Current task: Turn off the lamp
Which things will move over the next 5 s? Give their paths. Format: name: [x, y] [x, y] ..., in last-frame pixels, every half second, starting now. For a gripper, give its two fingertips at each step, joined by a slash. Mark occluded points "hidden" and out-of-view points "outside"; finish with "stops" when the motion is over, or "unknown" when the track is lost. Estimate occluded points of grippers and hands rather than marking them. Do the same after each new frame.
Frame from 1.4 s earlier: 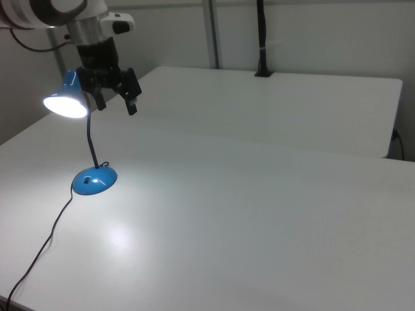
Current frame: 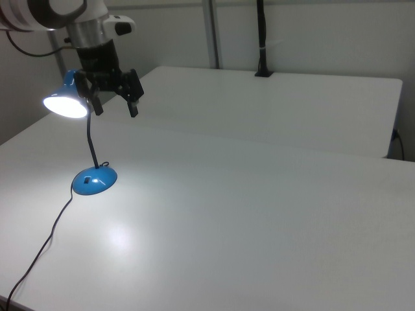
gripper: [134, 115]/[103, 114] [119, 132]/[95, 131] [92, 147]/[91, 147] [76, 163]/[76, 163] [77, 176]/[77, 176] [84, 181]/[83, 181] [83, 180]/[83, 180] [91, 183]/[91, 183] [92, 178]/[92, 178] [91, 179]/[91, 179] [87, 182]/[87, 182]

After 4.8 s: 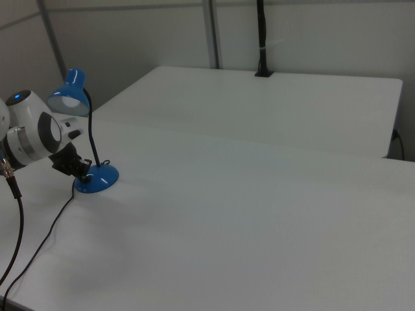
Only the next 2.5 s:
gripper: [87, 181]/[87, 181] [87, 182]/[87, 182] [85, 197]/[85, 197] [70, 180]/[58, 181] [111, 134]/[88, 132] [155, 119]/[132, 113]

